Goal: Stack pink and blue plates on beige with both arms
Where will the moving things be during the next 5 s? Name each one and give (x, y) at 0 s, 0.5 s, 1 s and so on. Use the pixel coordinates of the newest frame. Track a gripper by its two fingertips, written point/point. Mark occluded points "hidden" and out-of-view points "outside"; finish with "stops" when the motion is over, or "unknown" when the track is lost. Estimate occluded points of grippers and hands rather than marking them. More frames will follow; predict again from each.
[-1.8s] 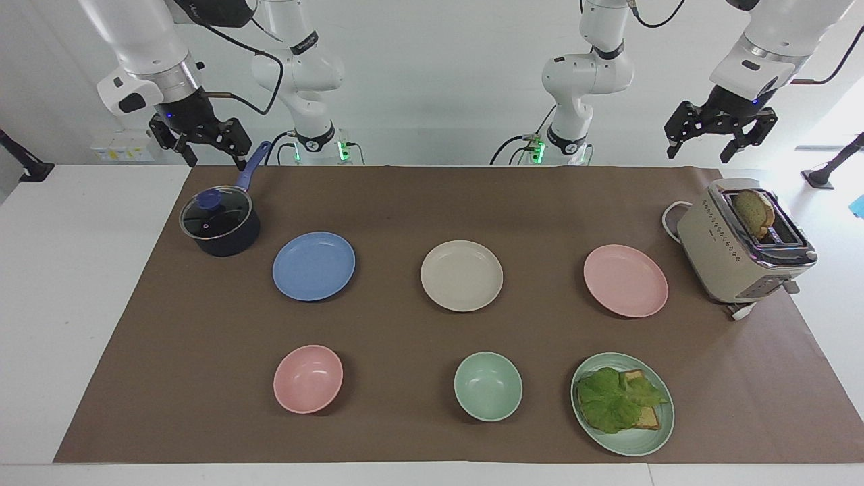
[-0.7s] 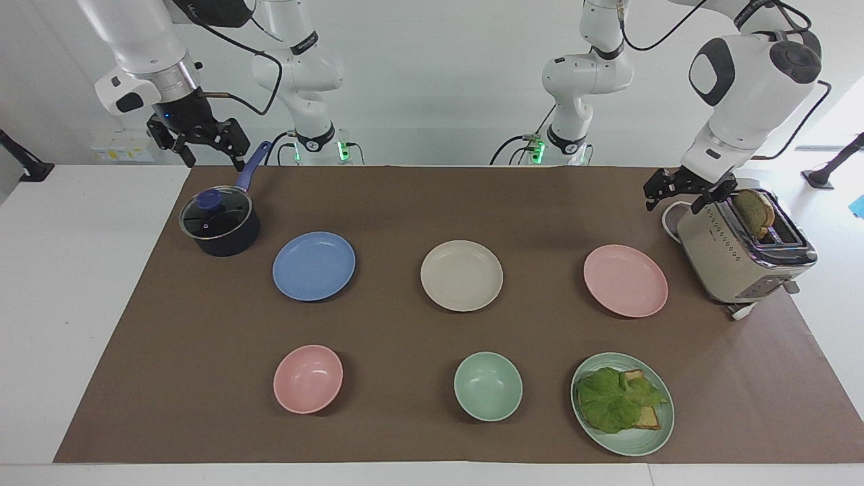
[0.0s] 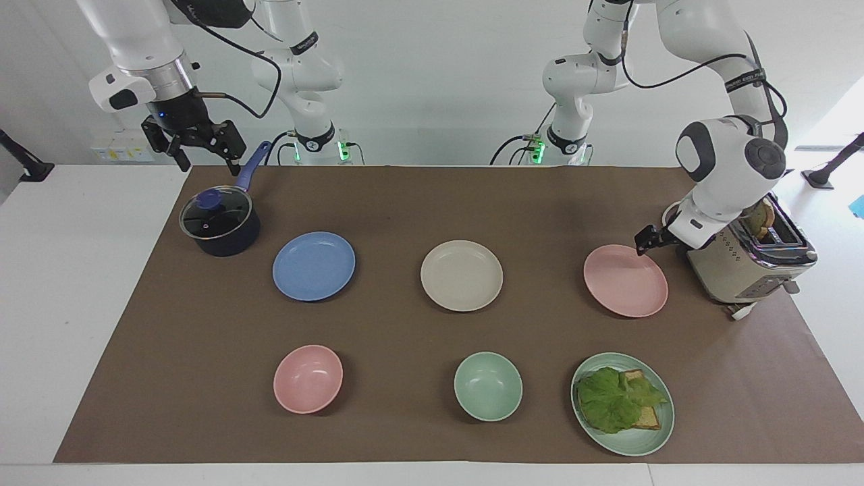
pink plate: (625, 281) (625, 281) (625, 281) (625, 281) (620, 276) (613, 270) (582, 264) (517, 261) (475, 265) (461, 270) (462, 274)
robot's left gripper: (642, 253)/(678, 254) (636, 268)/(670, 265) (641, 268)/(674, 263) (645, 268)/(666, 264) (652, 266)/(655, 266) (654, 256)/(656, 256) (623, 257)/(625, 257) (556, 255)/(558, 255) (511, 256)/(513, 256) (501, 262)/(503, 262) (497, 265)/(510, 264)

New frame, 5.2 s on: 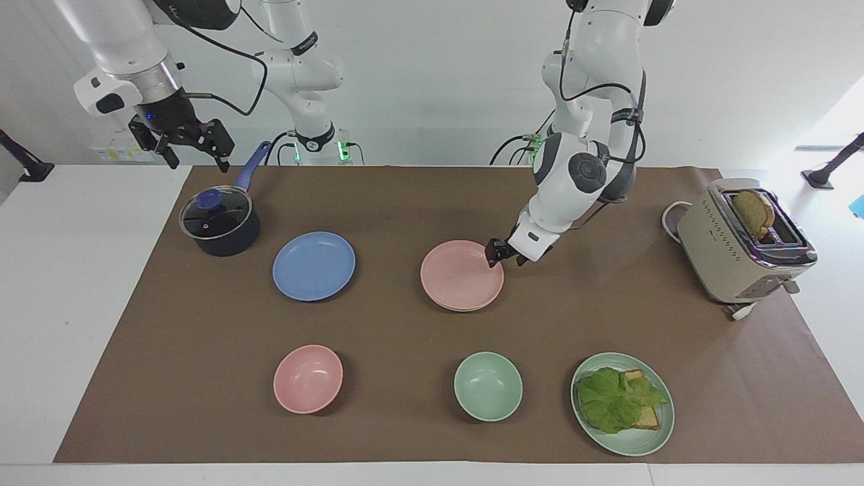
blue plate: (313, 266) (313, 266) (313, 266) (313, 266) (313, 266) (312, 265) (308, 258) (326, 231) (393, 243) (450, 256) (459, 267)
robot's left gripper: (493, 266)/(519, 265) (555, 270)/(592, 269) (627, 254)/(669, 254) (644, 205)/(691, 205) (652, 177)/(700, 177) stops
robot's right gripper: (177, 165)/(224, 169) (182, 173)/(228, 176) (208, 226)/(251, 226) (246, 262)/(283, 258) (257, 262)/(291, 257) (272, 263)/(280, 262) (266, 258)/(268, 257) (278, 231)/(280, 231) (349, 243)/(351, 242) (410, 254)/(412, 254) (416, 264)/(418, 264)

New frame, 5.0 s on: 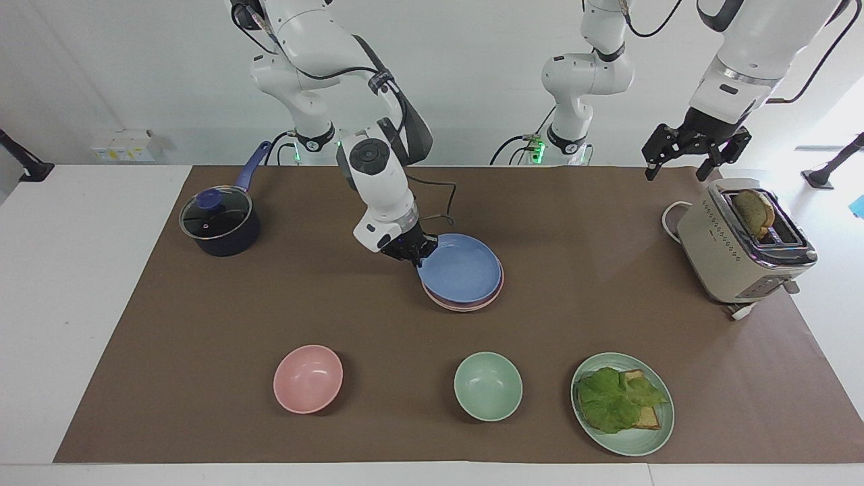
robot's right gripper: (416, 265)/(418, 265) (420, 267)/(422, 267) (418, 269)/(426, 268) (386, 273)/(423, 270) (320, 251)/(362, 253) (291, 212)/(337, 217) (238, 180)/(283, 189) (166, 150)/(210, 161) (174, 157)/(221, 163) (186, 153)/(233, 159) (182, 152)/(229, 158)

